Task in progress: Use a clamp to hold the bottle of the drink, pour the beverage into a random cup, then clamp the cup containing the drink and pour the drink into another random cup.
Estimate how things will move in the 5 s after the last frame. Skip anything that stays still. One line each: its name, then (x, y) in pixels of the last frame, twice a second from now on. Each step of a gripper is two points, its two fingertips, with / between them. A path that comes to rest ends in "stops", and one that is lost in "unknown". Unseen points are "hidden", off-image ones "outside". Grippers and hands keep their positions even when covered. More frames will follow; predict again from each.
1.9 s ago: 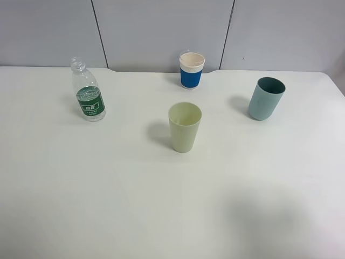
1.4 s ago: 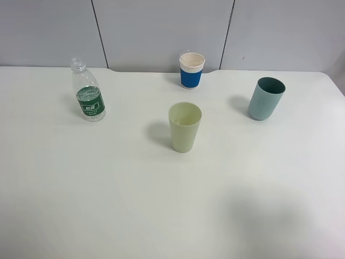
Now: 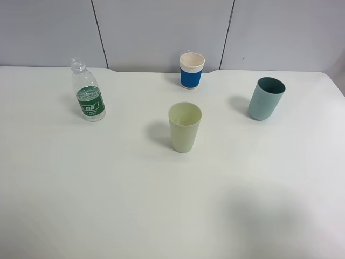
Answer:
black robot gripper: outside outside outside outside outside outside outside (306, 94)/(335, 60) (236, 113)/(296, 75) (206, 137)/(252, 98) (195, 145)/(233, 110)

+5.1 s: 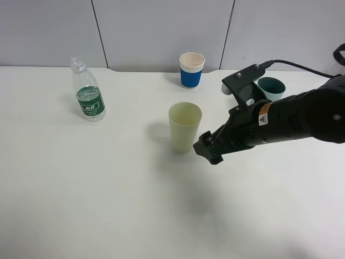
pale green plastic cup: (184, 127) (184, 127) (184, 127) (184, 127) (184, 127) (184, 127) (184, 127) (184, 127) (184, 127) (183, 124) (179, 119)
black robot gripper: (194, 146)/(230, 111) (185, 149)/(217, 121) (174, 146)/(205, 121) (165, 144)/(199, 121) (164, 142)/(198, 121) (163, 142)/(199, 123) (163, 147)/(197, 128) (160, 147)/(195, 128) (158, 145)/(193, 126) (158, 141)/(191, 123) (158, 133)/(189, 116)

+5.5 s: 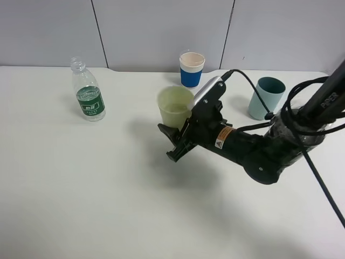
pale green plastic cup: (176, 113) (198, 72) (231, 54) (245, 32) (241, 23) (234, 27) (224, 32) (216, 34) (218, 34) (219, 32) (220, 30)
black robot gripper: (158, 125)/(188, 110) (174, 83)/(208, 71) (207, 64)/(243, 54) (221, 39)/(256, 31) (218, 31)/(249, 22) (213, 39)/(241, 25) (204, 50)/(229, 27) (200, 57)/(219, 29) (205, 59)/(219, 28) (208, 58)/(220, 26) (212, 58)/(220, 25)

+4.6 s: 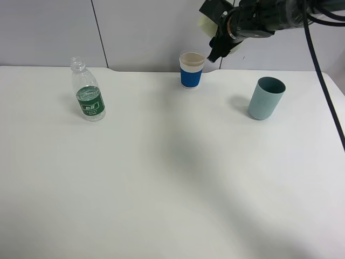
pale green plastic cup: (219, 31) (220, 30) (219, 27) (218, 25) (217, 24) (218, 23) (219, 22) (219, 19) (220, 18) stops
black robot gripper: (208, 58)/(220, 26) (212, 58)/(220, 25) (210, 56)/(219, 22) (209, 55)/(218, 20) (210, 55)/(217, 19) (213, 56)/(218, 19) (217, 56)/(218, 18) (219, 55)/(218, 16) (222, 54)/(219, 15) stops

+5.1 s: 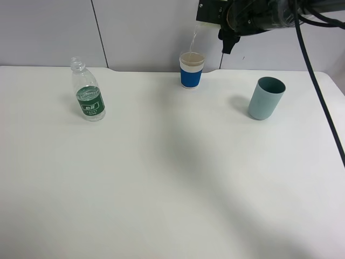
pale green plastic cup: (220, 16) (220, 16) (222, 14) (223, 13) (224, 13) (225, 12) (226, 11) (218, 11) (207, 10) (193, 7) (140, 19)
black robot gripper: (223, 52)/(219, 13) (223, 52)/(218, 13) (227, 52)/(219, 11) (230, 50)/(220, 11) (233, 49)/(221, 10) (235, 49)/(222, 9) (238, 48)/(222, 9) (217, 42)/(216, 7) (189, 33)/(207, 6) (159, 23)/(195, 2) (121, 23)/(153, 9)

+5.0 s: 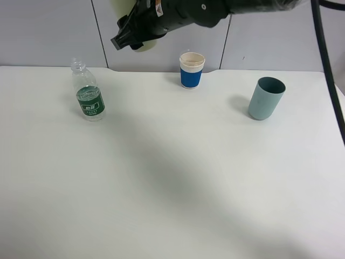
pale green plastic cup: (136, 21) (137, 64) (155, 95) (159, 119) (160, 128) stops
black robot gripper: (118, 23)/(150, 9) (119, 82)/(151, 64) (136, 111)/(167, 94) (142, 132)/(171, 117) (143, 140)/(173, 125) (143, 139)/(176, 122) (159, 130)/(195, 111) (191, 110)/(230, 93) (233, 70)/(278, 54) (278, 35)/(333, 21) outside

